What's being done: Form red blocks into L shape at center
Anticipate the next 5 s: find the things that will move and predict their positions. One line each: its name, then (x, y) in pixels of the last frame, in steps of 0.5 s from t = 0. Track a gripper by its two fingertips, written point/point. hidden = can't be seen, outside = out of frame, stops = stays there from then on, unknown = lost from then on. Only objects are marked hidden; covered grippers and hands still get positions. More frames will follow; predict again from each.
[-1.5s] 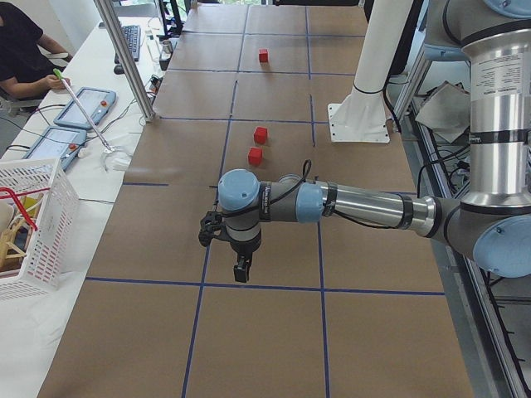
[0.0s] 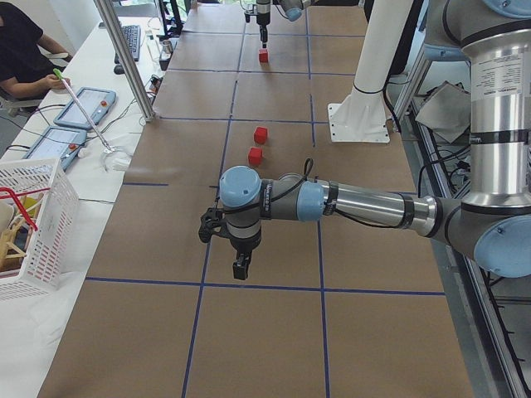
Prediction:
red cube: (263, 56) (263, 56) (263, 56) (263, 56) (264, 62) (268, 80) (273, 99) (275, 110) (276, 114) stops
robot's right gripper: (265, 47)/(263, 41) (263, 55)/(262, 48) (264, 57)/(263, 49) (264, 58)/(263, 52) (264, 63)/(263, 59) (268, 88)/(268, 83) (272, 107)/(273, 101) (274, 114)/(275, 108) (274, 118)/(276, 112) stops

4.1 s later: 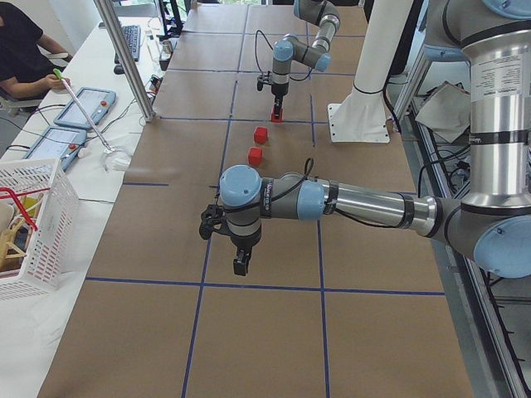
robot's left gripper: (244, 271)/(252, 242) (244, 271)/(252, 242) (244, 271)/(252, 242) (244, 271)/(252, 242) (244, 271)/(252, 242) (239, 258)/(249, 230) (234, 211)/(244, 188) (246, 155)/(253, 135) (258, 135)/(265, 118) (258, 137)/(264, 123) (258, 140)/(263, 126)
robot's right gripper: (274, 119)/(276, 112) (275, 120)/(276, 113) (275, 120)/(276, 113) (275, 121)/(277, 112) (274, 116)/(276, 106) (271, 91)/(273, 83) (263, 63)/(267, 57) (267, 48)/(269, 42) (272, 46)/(273, 39) stops

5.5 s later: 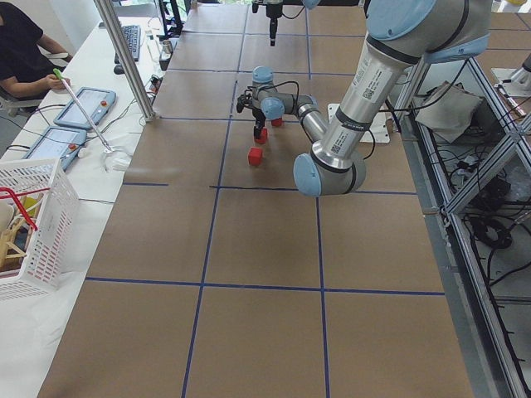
red cube: (261, 135) (261, 127) (261, 118) (262, 116) (264, 117) (266, 118) (266, 118) (266, 118) (266, 118) (266, 118) hidden
robot's left gripper: (258, 139)/(262, 127) (256, 133)/(258, 125) (257, 120)/(257, 112) (264, 121)/(264, 113) (265, 121)/(265, 113) (265, 121)/(265, 113) (266, 122)/(266, 110) (264, 116)/(264, 101) (253, 127)/(256, 112) (249, 147)/(252, 132) (249, 154)/(252, 139)

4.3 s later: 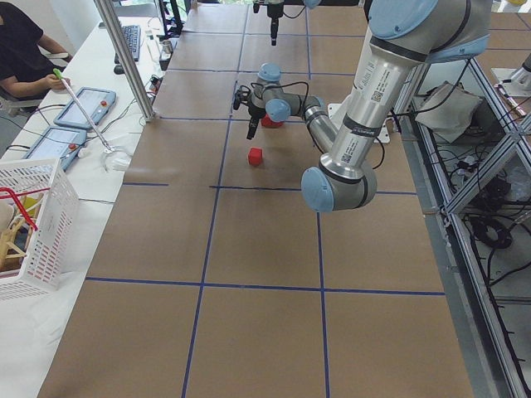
red cube: (256, 156) (256, 156) (256, 156) (256, 156) (256, 156) (257, 147) (260, 137) (261, 131) (262, 127) (262, 124) (264, 124)
robot's left gripper: (249, 138)/(252, 124) (249, 152)/(252, 137) (249, 156)/(252, 142) (250, 161)/(252, 146) (250, 162)/(252, 150) (252, 159)/(253, 151) (256, 145)/(252, 137) (267, 136)/(258, 131) (271, 133)/(260, 131) (268, 130)/(257, 129) (271, 129)/(260, 127)

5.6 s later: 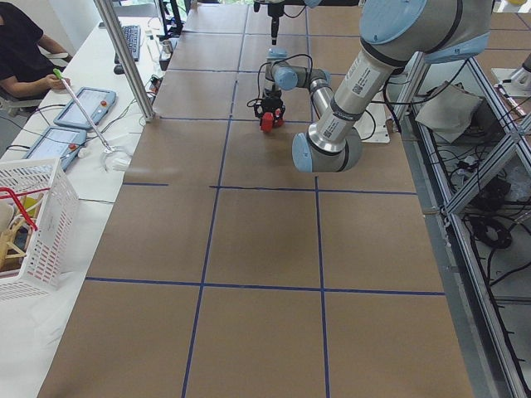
robot's left gripper: (272, 127)/(261, 126) (272, 127)/(261, 126) (275, 126)/(259, 125) (276, 124)/(258, 121) (279, 119)/(261, 112) (284, 128)/(271, 116) (278, 148)/(272, 132) (263, 173)/(262, 155) (244, 219)/(249, 197) (245, 262)/(249, 234) (250, 274)/(253, 244)
robot's right gripper: (273, 45)/(275, 38) (273, 45)/(275, 38) (273, 45)/(275, 38) (274, 45)/(275, 37) (273, 44)/(275, 36) (269, 35)/(272, 28) (268, 22)/(270, 14) (275, 6)/outside outside stops

